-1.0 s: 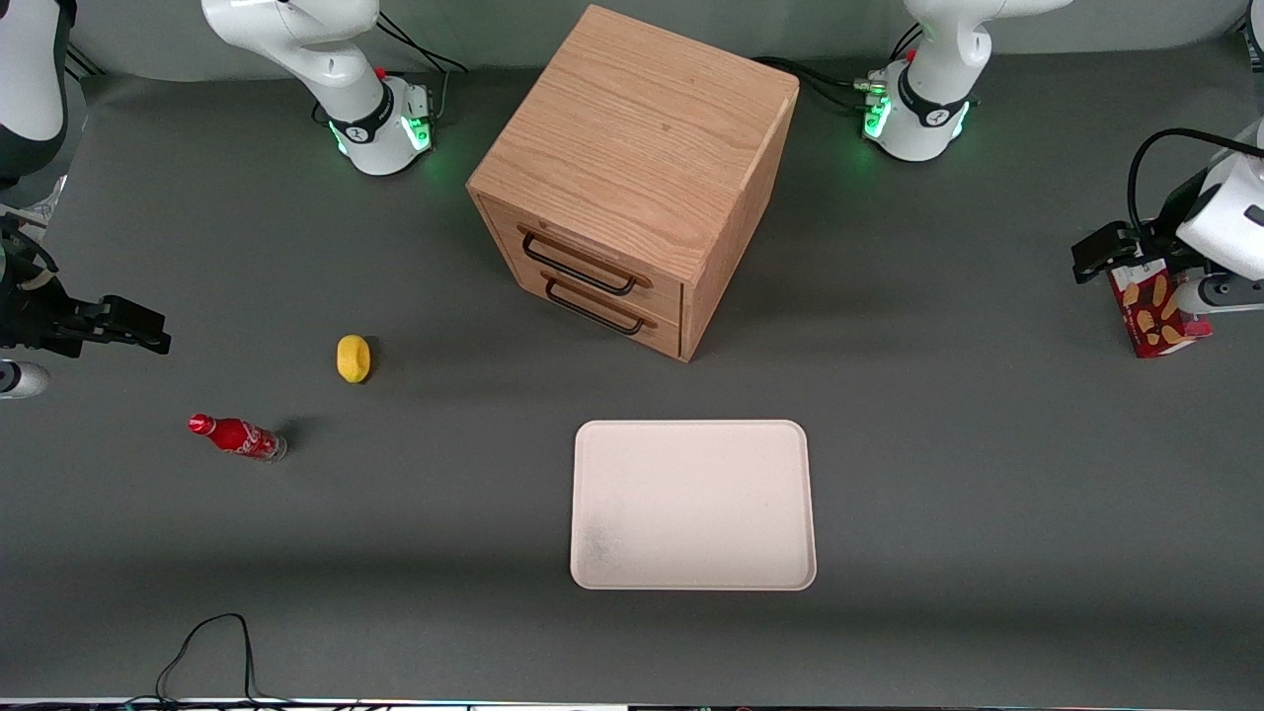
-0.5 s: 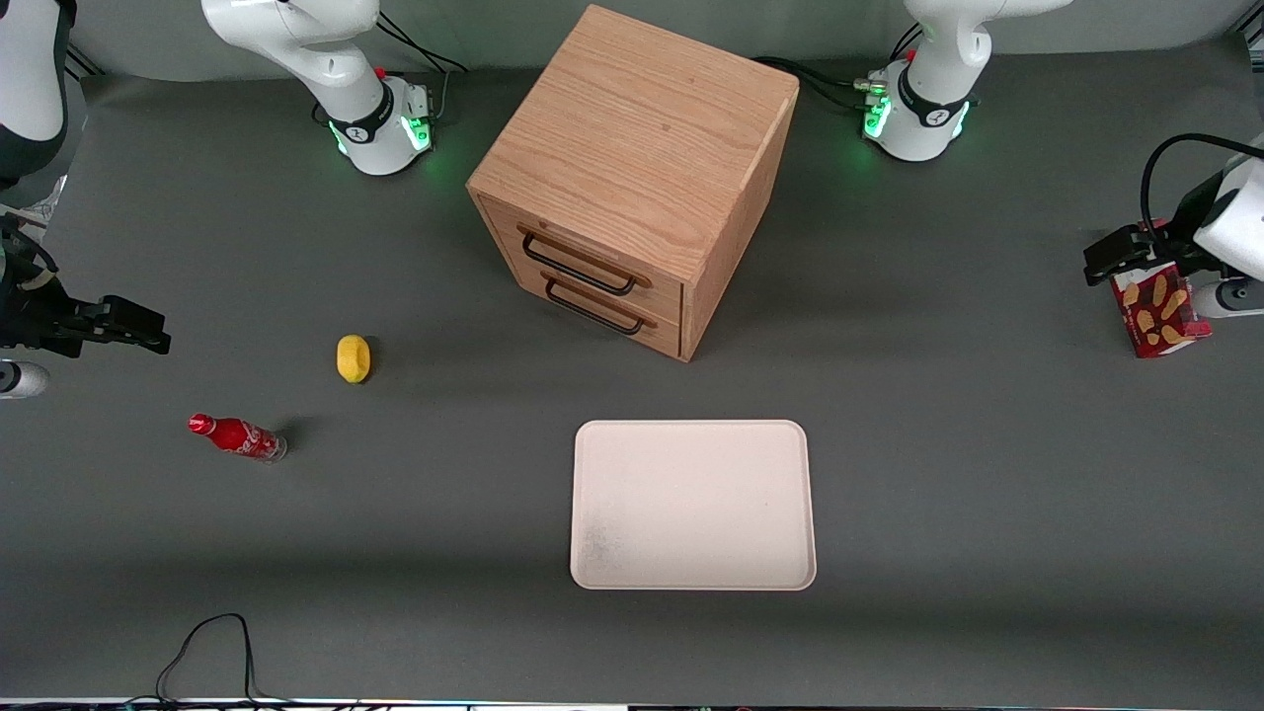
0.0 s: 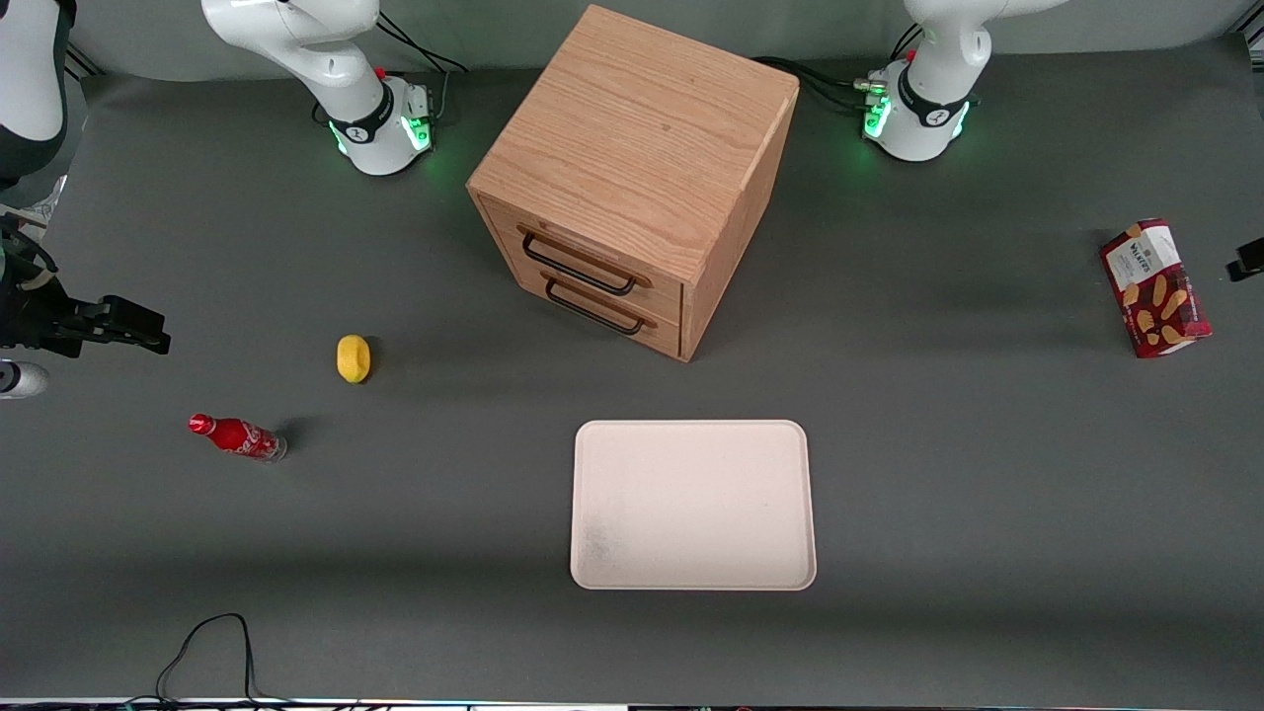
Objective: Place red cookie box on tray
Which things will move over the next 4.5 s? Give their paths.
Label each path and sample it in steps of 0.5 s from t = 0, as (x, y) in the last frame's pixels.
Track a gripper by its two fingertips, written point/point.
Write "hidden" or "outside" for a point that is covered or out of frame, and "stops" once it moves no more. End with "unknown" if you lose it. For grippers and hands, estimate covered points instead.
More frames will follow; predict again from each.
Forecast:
red cookie box: (1155, 288) (1155, 288) (1155, 288) (1158, 308) (1160, 329) (1105, 366) (967, 427) (838, 475) (790, 490) (782, 492)
gripper: (1233, 273)/outside (1212, 280)/outside (1152, 286)/(1206, 283) (1147, 292)/(1158, 292) (1170, 314)/(1171, 314) (1120, 370)/(1122, 371) (965, 433)/(968, 434) (832, 486)/(834, 486) (780, 495)/(785, 495) (776, 489)/(829, 487)

